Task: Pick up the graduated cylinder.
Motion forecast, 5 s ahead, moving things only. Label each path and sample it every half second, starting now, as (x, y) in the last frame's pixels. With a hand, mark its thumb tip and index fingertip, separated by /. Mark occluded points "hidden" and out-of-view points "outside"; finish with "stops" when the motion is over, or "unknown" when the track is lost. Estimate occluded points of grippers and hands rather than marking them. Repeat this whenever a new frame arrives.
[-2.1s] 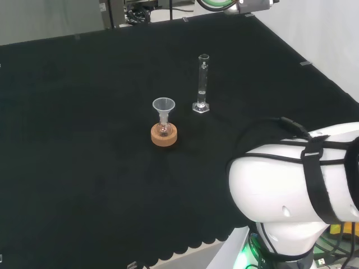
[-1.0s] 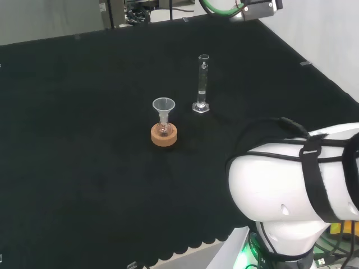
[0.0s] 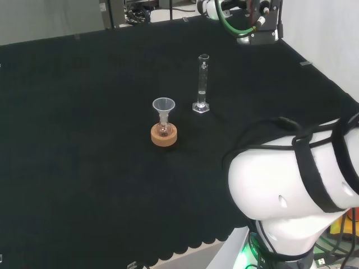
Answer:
five-fingered robot hand: (199, 6)/(209, 0) (202, 27)/(213, 13) (203, 41)/(214, 22) (203, 48)/(214, 27) (207, 49)/(216, 24) (211, 50)/(217, 23) (209, 68)/(216, 43) (208, 79)/(215, 56) (204, 81)/(210, 59) (200, 83)/(205, 62) (198, 85)/(202, 65)

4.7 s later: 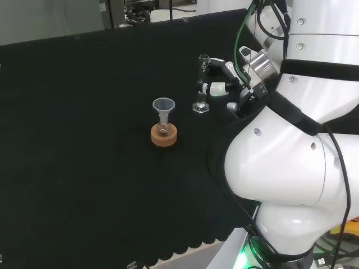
five-fingered robot hand: (199, 84)/(203, 63) (198, 86)/(201, 65) (197, 87)/(199, 67) (197, 88)/(198, 69) (197, 88)/(198, 70) (196, 89)/(197, 71) (197, 88)/(197, 73) (198, 87)/(196, 75) stops

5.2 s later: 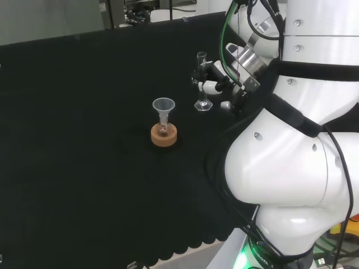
five-fingered robot hand: (194, 82)/(194, 77) (195, 83)/(194, 77) (196, 85)/(195, 78) (197, 85)/(195, 79) (197, 86)/(194, 80) (198, 87)/(194, 80) (199, 87)/(196, 79) (200, 86)/(199, 77) (201, 86)/(201, 76) (201, 86)/(199, 75) (201, 84)/(198, 74)

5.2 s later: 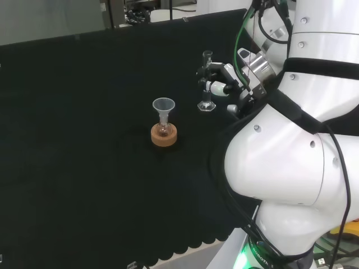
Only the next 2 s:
glass graduated cylinder: (207, 82) (207, 77) (209, 76) (209, 74) (210, 73)
five-fingered robot hand: (201, 83)/(198, 73) (201, 78)/(199, 70) stops

